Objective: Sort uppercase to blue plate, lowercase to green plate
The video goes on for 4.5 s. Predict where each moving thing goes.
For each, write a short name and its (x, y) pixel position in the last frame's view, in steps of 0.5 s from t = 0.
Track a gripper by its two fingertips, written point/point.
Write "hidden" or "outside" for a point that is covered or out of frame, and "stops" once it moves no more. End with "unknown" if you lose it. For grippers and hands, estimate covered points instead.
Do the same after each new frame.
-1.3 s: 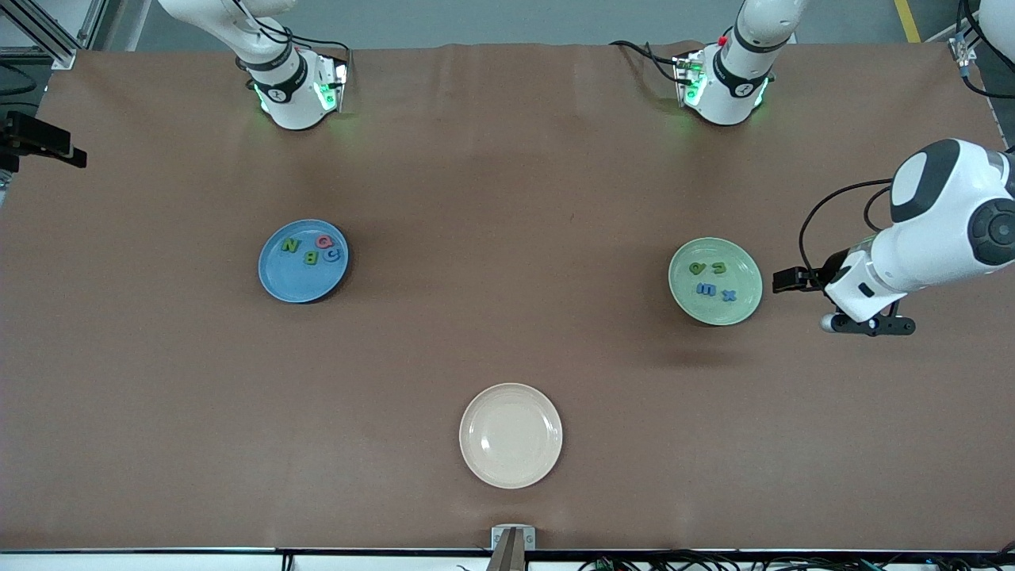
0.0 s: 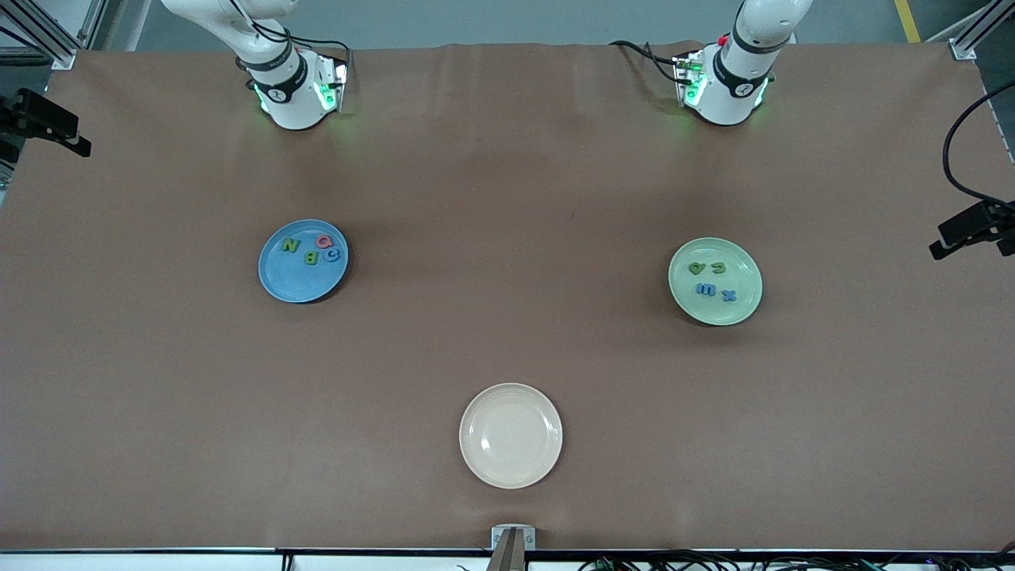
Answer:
robot's left gripper: (934, 255)/(996, 250) (960, 236)/outside (951, 236)/outside (921, 240)/(991, 238) (919, 240)/(990, 238) (911, 237)/(981, 235) (908, 224)/(978, 222) (914, 220)/(985, 219) stops
robot's right gripper: (21, 157)/(89, 151) (21, 158)/(90, 152) (28, 159)/(97, 153) (30, 159)/(98, 153) (26, 160)/(94, 155) (20, 164)/(89, 159) (26, 169)/(94, 163) (29, 172)/(96, 165) (21, 176)/(89, 172) (23, 176)/(90, 173)

